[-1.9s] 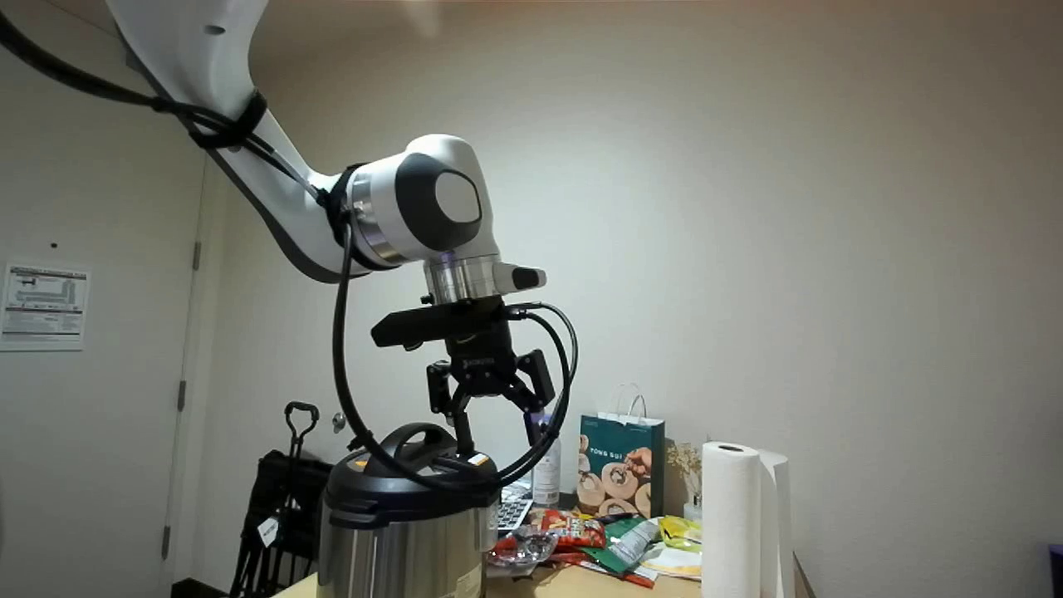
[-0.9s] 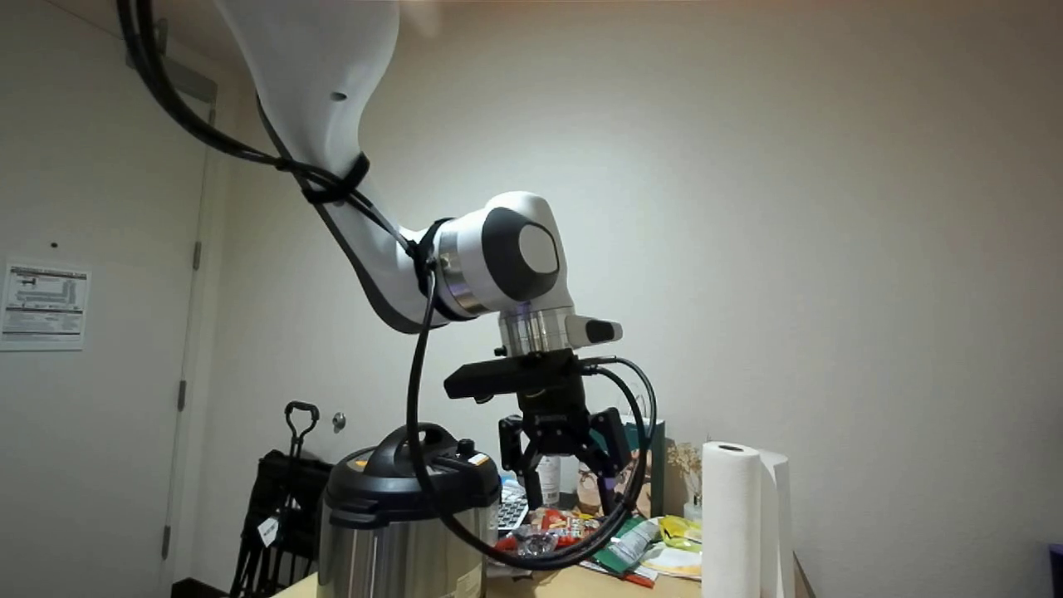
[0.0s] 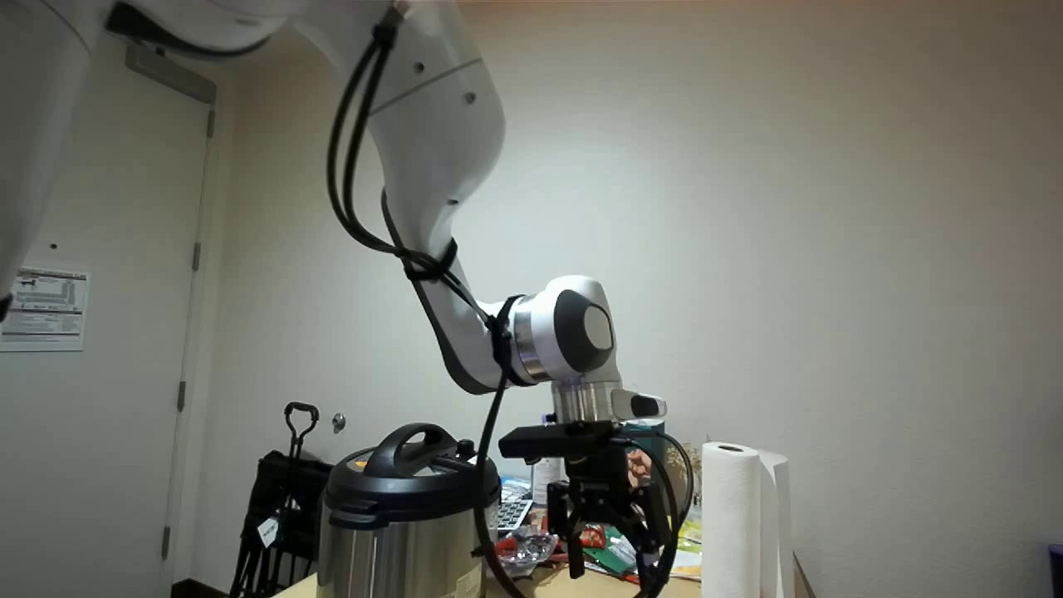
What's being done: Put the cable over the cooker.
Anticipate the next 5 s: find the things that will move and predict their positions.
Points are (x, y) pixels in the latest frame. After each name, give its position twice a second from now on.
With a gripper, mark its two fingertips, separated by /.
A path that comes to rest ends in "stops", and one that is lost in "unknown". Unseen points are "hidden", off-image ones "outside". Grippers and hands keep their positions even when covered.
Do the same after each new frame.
gripper: (645, 587)/(580, 575) outside outside outside outside outside outside outside outside outside (672, 593)/(669, 591)

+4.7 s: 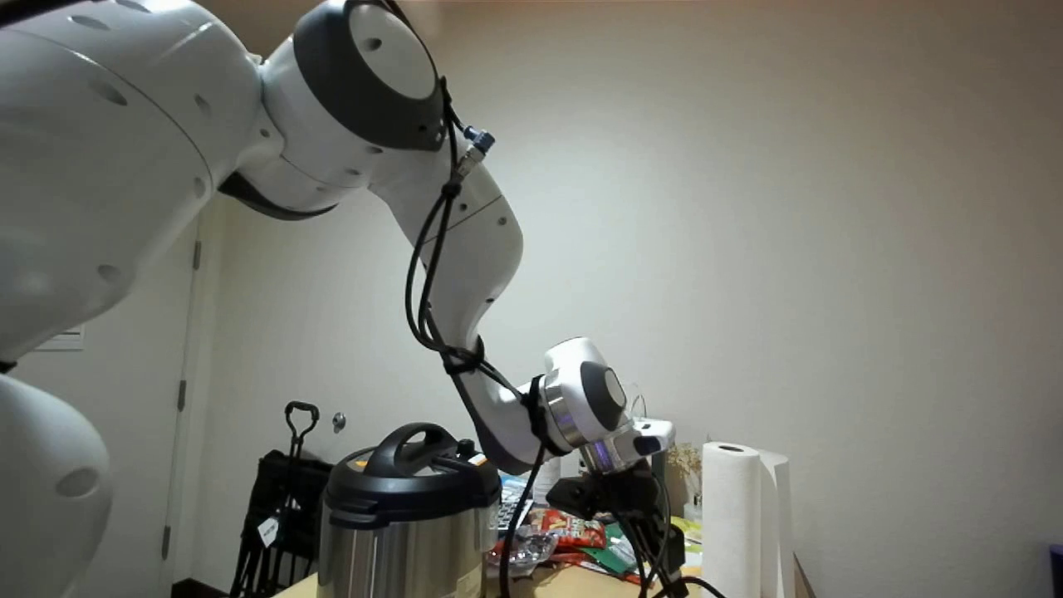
black power cable: (693, 586) (689, 579) (658, 535) (624, 533) (570, 512) (549, 510) (523, 506) (519, 505) (533, 507) (577, 504) (578, 502)
gripper: outside (673, 589)/(670, 587) (613, 504)/(610, 504) (603, 495)/(600, 495) (551, 439)/(548, 440) (536, 437)/(533, 438) (486, 420)/(483, 422) (490, 418)/(487, 420) (529, 433)/(527, 434) (573, 441)/(571, 441) (563, 440)/(561, 439)

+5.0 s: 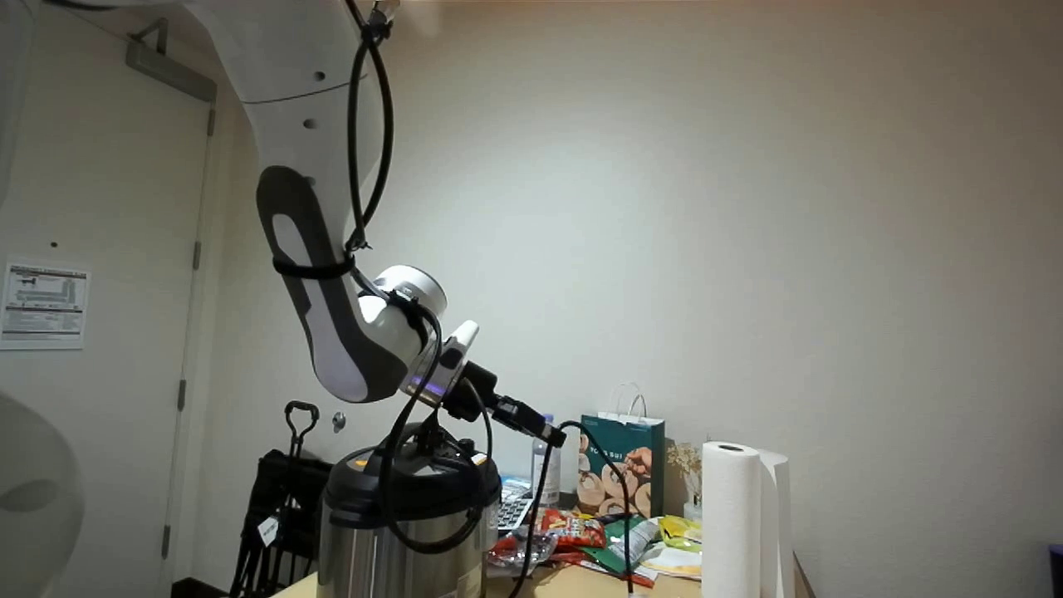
black power cable: (578, 502) (528, 473) (527, 485) (512, 483) (514, 506) (562, 563) (585, 590) stops
gripper: (563, 440)/(561, 439) (508, 383)/(507, 382) (504, 399)/(502, 397) (471, 395)/(469, 395) (451, 377)/(442, 378) (459, 345)/(437, 348) (488, 383)/(465, 383) (511, 432)/(493, 433) (502, 399)/(485, 397) (493, 314)/(481, 310) (491, 310)/(479, 306)

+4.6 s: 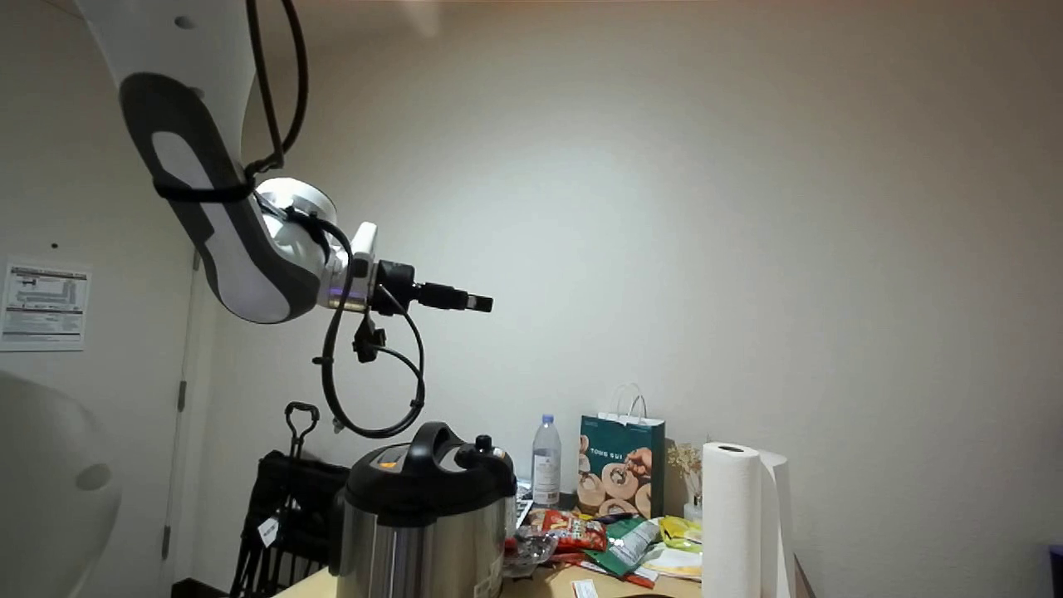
gripper: (491, 304)/(479, 301) (490, 311)/(479, 307) (479, 314)/(473, 297) (479, 314)/(477, 296) (493, 354)/(508, 330) (512, 405)/(546, 379) (531, 406)/(551, 379) (569, 419)/(576, 393) (571, 422)/(578, 396) (594, 440)/(597, 416) (607, 458)/(609, 435)

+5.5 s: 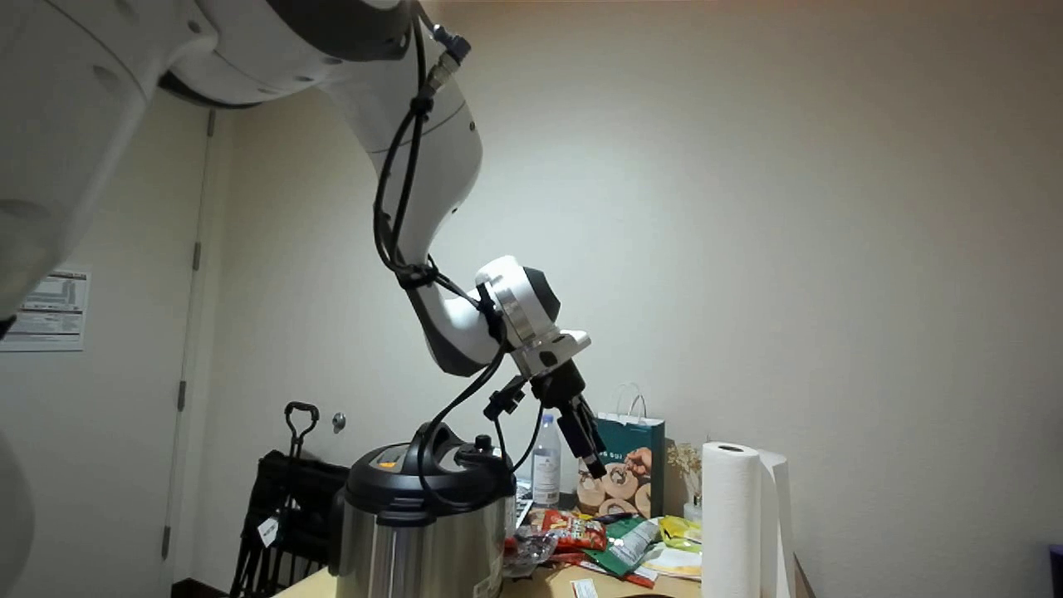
gripper: (601, 473)/(602, 450) (617, 514)/(614, 493) (631, 534)/(629, 516) (633, 564)/(633, 545) (642, 583)/(641, 566) (639, 582)/(638, 564) (630, 572)/(624, 554) (634, 586)/(630, 568) outside/(670, 587) outside/(666, 590) (656, 595)/(654, 574)

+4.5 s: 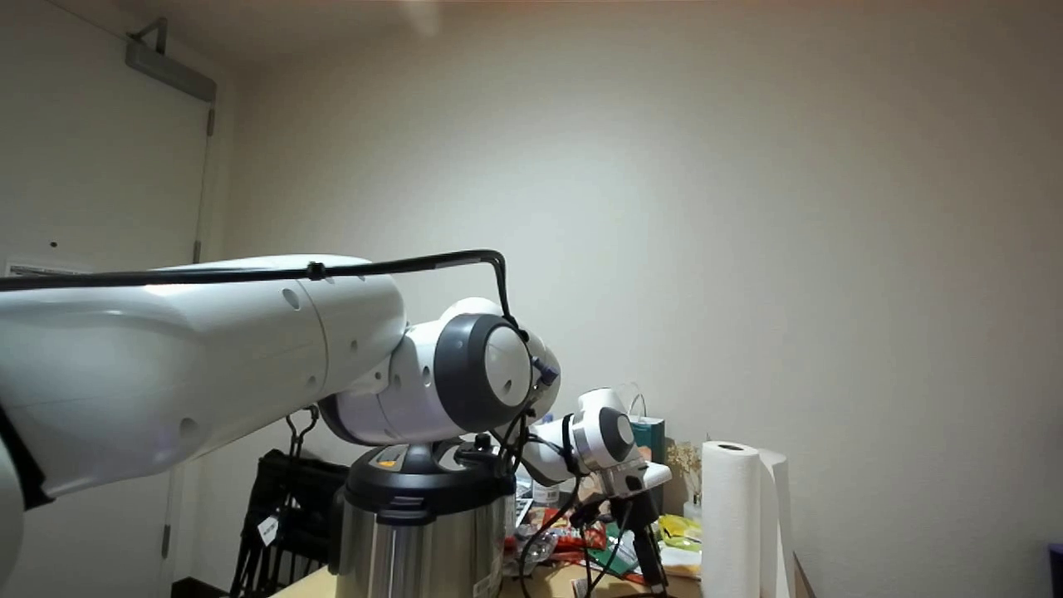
black power cable: (585, 590) (585, 590) (585, 590) (584, 590) (576, 591) (576, 591) (576, 591) (577, 592) (581, 593) (596, 584) (617, 571)
gripper: outside/(665, 588) (656, 595)/(654, 574) (654, 595)/(652, 573) outside/(635, 577) outside outside outside outside outside stops

